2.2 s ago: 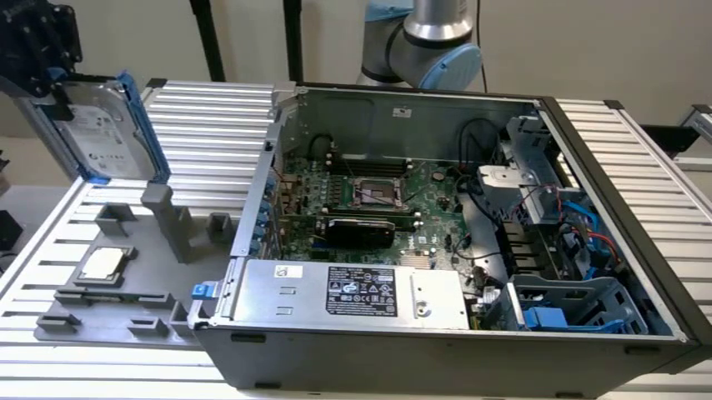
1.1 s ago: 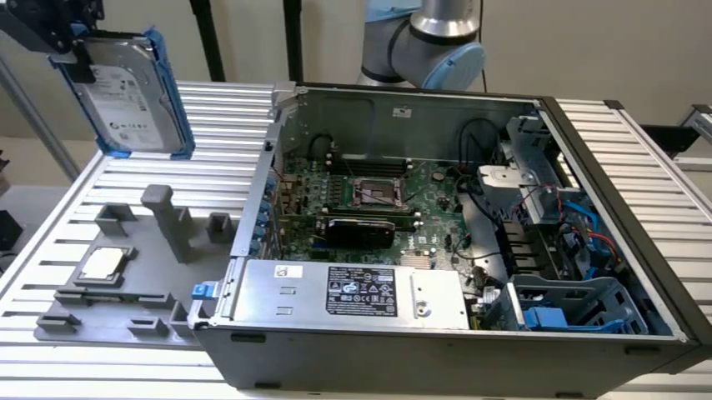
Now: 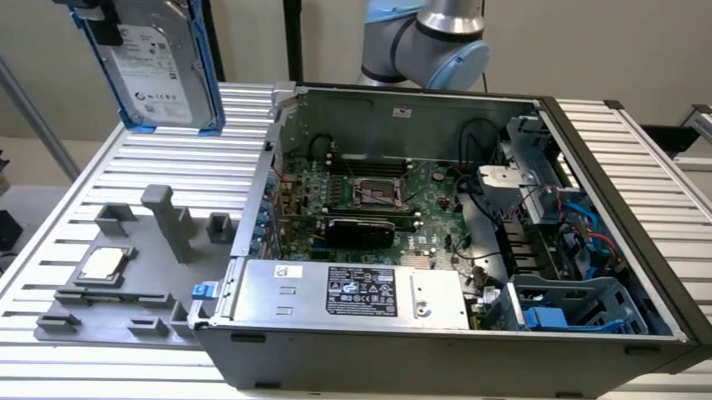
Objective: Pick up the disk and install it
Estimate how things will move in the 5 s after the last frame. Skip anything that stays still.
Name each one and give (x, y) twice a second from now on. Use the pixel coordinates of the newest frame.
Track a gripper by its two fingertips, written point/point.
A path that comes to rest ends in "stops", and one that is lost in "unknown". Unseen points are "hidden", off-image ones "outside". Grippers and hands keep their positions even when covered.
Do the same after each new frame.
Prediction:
hard disk in blue caddy: (156, 64) (172, 60) (191, 59) (213, 61) (235, 62) (257, 64) (281, 69) (307, 74) (333, 79) (358, 85) (383, 91)
gripper: (127, 37)/(127, 37) (146, 29)/(146, 29) (167, 29)/(167, 29) (189, 31)/(189, 31) (212, 35)/(212, 35) (235, 39)/(235, 39) (259, 43)/(259, 43) (284, 48)/(284, 48) (309, 54)/(309, 54) (334, 60)/(334, 60) (359, 67)/(359, 67)

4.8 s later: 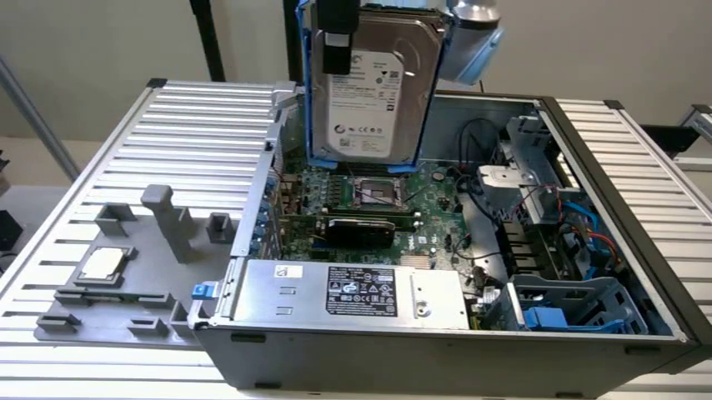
hard disk in blue caddy: (373, 89) (399, 95) (426, 102) (451, 111) (477, 121) (502, 132) (526, 145) (550, 159) (575, 172) (599, 185) (624, 199)
gripper: (349, 64)/(349, 64) (374, 71)/(374, 71) (398, 78)/(398, 78) (423, 86)/(423, 86) (448, 95)/(448, 95) (473, 106)/(473, 106) (499, 117)/(499, 117) (525, 129)/(525, 129) (552, 142)/(552, 142) (581, 156)/(581, 156) (610, 170)/(610, 170)

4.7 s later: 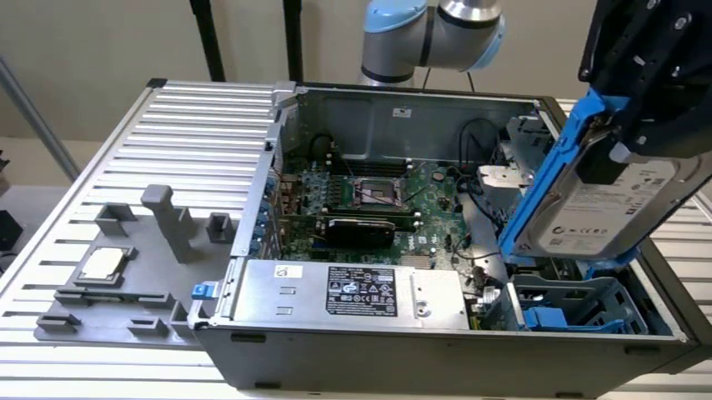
hard disk in blue caddy: (610, 191) (634, 204) (644, 209) (650, 212) (650, 212) (650, 212) (649, 214) (643, 220) (637, 227) (632, 232) (629, 237)
gripper: (593, 162)/(593, 162) (621, 175)/(621, 175) (638, 182)/(638, 182) (638, 182)/(638, 182) (638, 182)/(638, 182) (638, 182)/(638, 182) (637, 183)/(637, 183) (630, 192)/(630, 192) (623, 200)/(623, 200) (618, 207)/(618, 207) (615, 210)/(615, 210)

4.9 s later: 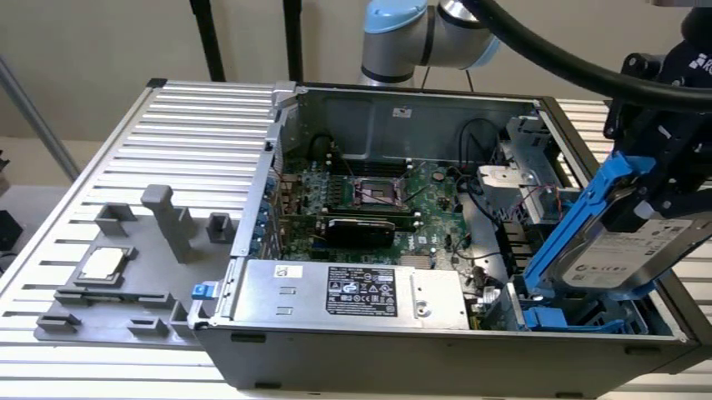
hard disk in blue caddy: (630, 236) (625, 241) (621, 245) (620, 246) (619, 247) (617, 248) (615, 250) (612, 253) (608, 257) (605, 260) (601, 264)
gripper: (616, 209)/(616, 209) (610, 215)/(610, 215) (608, 219)/(608, 219) (607, 219)/(607, 219) (605, 219)/(605, 219) (604, 220)/(604, 220) (602, 222)/(602, 222) (599, 225)/(599, 225) (595, 229)/(595, 229) (591, 233)/(591, 233) (586, 238)/(586, 238)

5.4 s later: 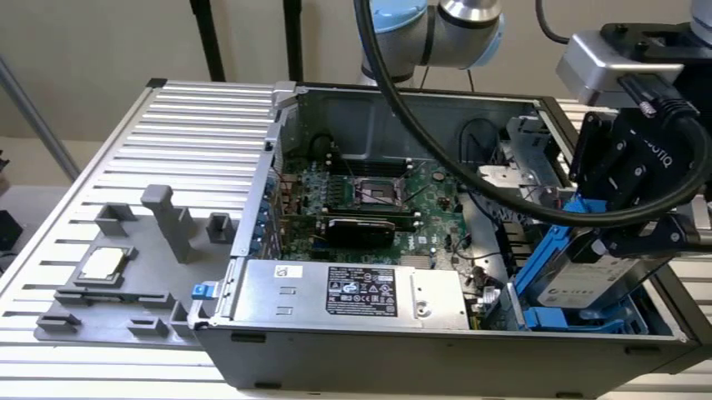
hard disk in blue caddy: (597, 267) (595, 270) (591, 274) (588, 277) (585, 281) (581, 284) (579, 286) (577, 288) (560, 313) stops
gripper: (582, 241)/(582, 241) (577, 245)/(577, 245) (573, 250)/(573, 250) (569, 254)/(569, 254) (565, 259)/(565, 259) (561, 263)/(561, 263) (558, 267)/(558, 267) (554, 270)/(554, 270) (543, 229)/(578, 304) (543, 229)/(578, 304) (548, 229)/(584, 304)

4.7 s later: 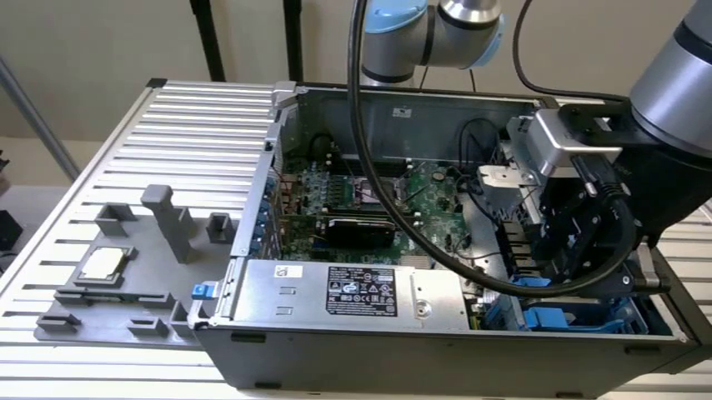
gripper: (545, 229)/(581, 304) (548, 229)/(584, 304) (548, 229)/(584, 304) (548, 229)/(584, 304) (558, 271)/(558, 271) (568, 260)/(568, 260) (585, 252)/(585, 252) (610, 250)/(610, 250) (632, 248)/(632, 248) (631, 248)/(631, 248) (622, 248)/(622, 248)

